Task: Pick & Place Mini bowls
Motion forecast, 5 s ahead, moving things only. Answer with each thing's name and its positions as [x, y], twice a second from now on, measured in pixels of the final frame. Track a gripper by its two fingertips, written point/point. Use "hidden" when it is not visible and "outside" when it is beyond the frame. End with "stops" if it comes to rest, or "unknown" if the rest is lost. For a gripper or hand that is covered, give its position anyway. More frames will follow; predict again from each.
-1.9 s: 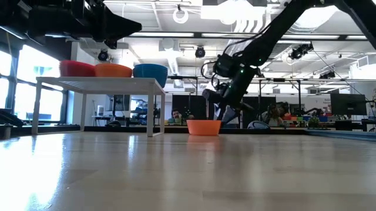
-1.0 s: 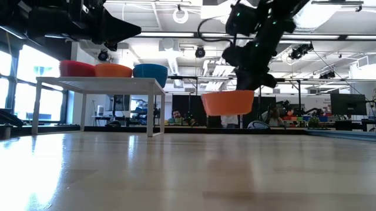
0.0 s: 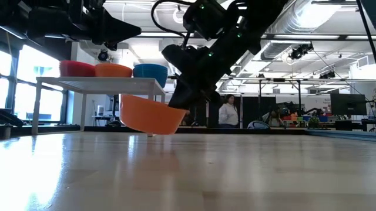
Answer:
small orange bowl: [153, 115] [150, 117] [147, 121] [145, 126] [143, 129] [143, 125] [144, 107] [141, 65] [131, 28] [121, 45] [118, 53]
robot's left gripper: [141, 29]/[141, 29] [141, 29]/[141, 29] [141, 28]/[141, 28] [140, 37]/[140, 37] [136, 59]/[136, 59] [120, 104]/[112, 104] [124, 129]/[120, 131] [141, 36]/[140, 36] [133, 22]/[133, 22] [122, 41]/[122, 41] [119, 44]/[119, 44]
robot's right gripper: [167, 112]/[167, 112] [166, 115]/[166, 116] [161, 116]/[164, 117] [171, 84]/[172, 84] [211, 90]/[211, 90] [239, 80]/[239, 80] [241, 79]/[241, 79] stops

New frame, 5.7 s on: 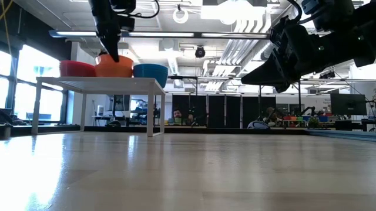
robot's left gripper: [117, 61]/[117, 61] [116, 58]/[116, 58] [139, 34]/[139, 34] [141, 49]/[140, 49] [129, 47]/[129, 47] [115, 57]/[115, 57] [106, 63]/[106, 63] [103, 67]/[103, 67] stops
robot's right gripper: [242, 81]/[242, 81] [242, 81]/[242, 81] [243, 81]/[243, 81] [256, 58]/[256, 58] [283, 52]/[283, 52] [290, 55]/[290, 55] [290, 56]/[290, 56] [287, 61]/[287, 61] stops

